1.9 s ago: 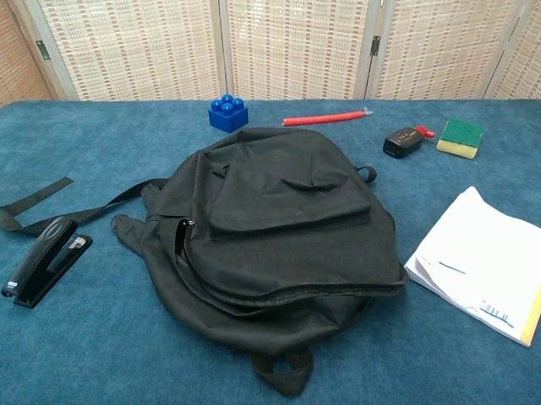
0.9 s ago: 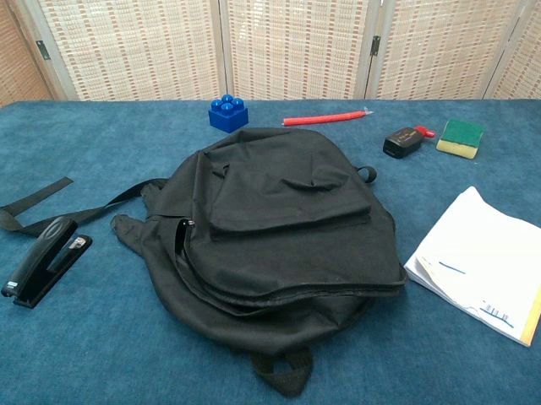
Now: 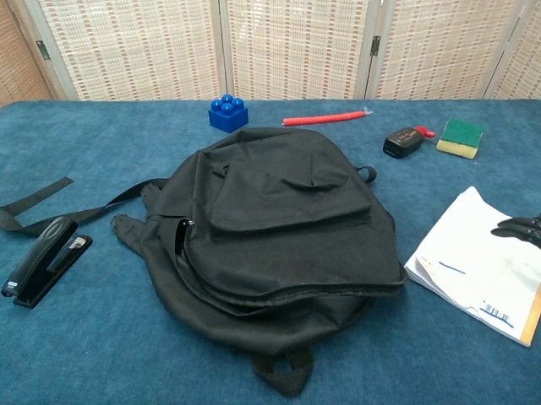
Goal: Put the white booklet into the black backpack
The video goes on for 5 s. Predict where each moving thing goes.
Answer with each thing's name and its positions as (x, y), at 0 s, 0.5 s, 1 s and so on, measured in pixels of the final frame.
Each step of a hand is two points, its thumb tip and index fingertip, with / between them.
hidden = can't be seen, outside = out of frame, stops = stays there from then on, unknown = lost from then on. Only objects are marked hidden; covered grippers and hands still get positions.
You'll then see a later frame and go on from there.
white booklet: (491, 261) (491, 261) (491, 261) (484, 256) (460, 236) (444, 223) (441, 220) (445, 224) (451, 220) (481, 159) (509, 90)
left robot hand: outside outside outside outside outside outside outside outside outside (0, 186)/(3, 91) (62, 219)/(123, 122)
right robot hand: (537, 294)/(491, 231) (533, 295)/(489, 240) (529, 295)/(485, 240) (520, 289)/(475, 230) (494, 263)/(446, 208) (477, 246)/(425, 189) (474, 241)/(422, 192) (477, 243)/(451, 224) (484, 237)/(477, 226) (530, 170)/(529, 153) (539, 104)/(539, 85)

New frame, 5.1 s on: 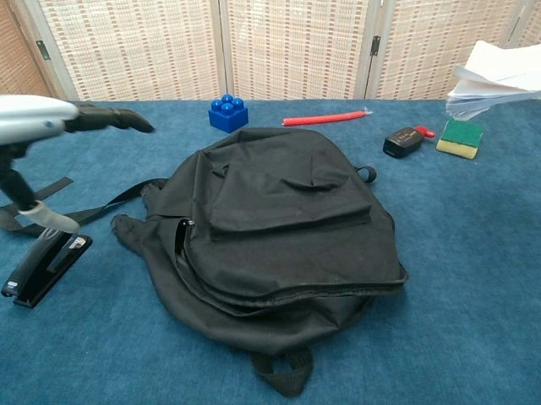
white booklet: (515, 76) (524, 82) (527, 85) (525, 86) (523, 69) (498, 60) (420, 123) (327, 212) (272, 238) (267, 237) (280, 229)
black backpack: (270, 241) (270, 241) (270, 241) (270, 241) (269, 240) (268, 229) (269, 216) (269, 216) (268, 214) (267, 210) (266, 208)
left robot hand: (77, 228)/(153, 130) (176, 292)/(260, 209) (220, 303)/(284, 235) (241, 273)/(269, 236) (248, 226)/(251, 209) (234, 161)/(229, 144) (223, 123)/(218, 111) (225, 120)/(220, 108) (220, 119)/(217, 106) (213, 113)/(211, 101) (210, 109)/(208, 97)
right robot hand: (539, 91)/(539, 73) (539, 96)/(539, 78) (539, 100)/(539, 81) (539, 100)/(539, 81) (539, 81)/(539, 61) (539, 72)/(539, 40) (489, 137)/(485, 98) (385, 224)/(377, 196) (325, 246)/(316, 224) (306, 245)/(301, 227) (317, 236)/(301, 200)

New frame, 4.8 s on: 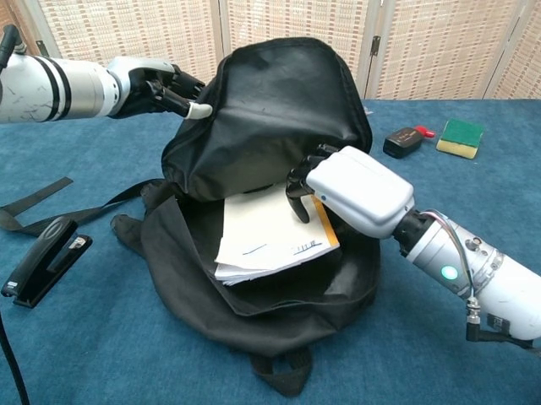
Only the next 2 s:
white booklet: (274, 231) (289, 226) (288, 231) (287, 235) hidden
black backpack: (266, 208) (266, 208) (267, 213) (268, 223) (268, 242)
left robot hand: (211, 110)/(209, 97) (210, 108)/(208, 96) (211, 116)/(211, 106) (209, 128)/(214, 117) (201, 146)/(215, 127)
right robot hand: (311, 238)/(306, 221) (325, 234)/(292, 169) (345, 238)/(306, 149) (392, 240)/(345, 128) (515, 237)/(462, 110)

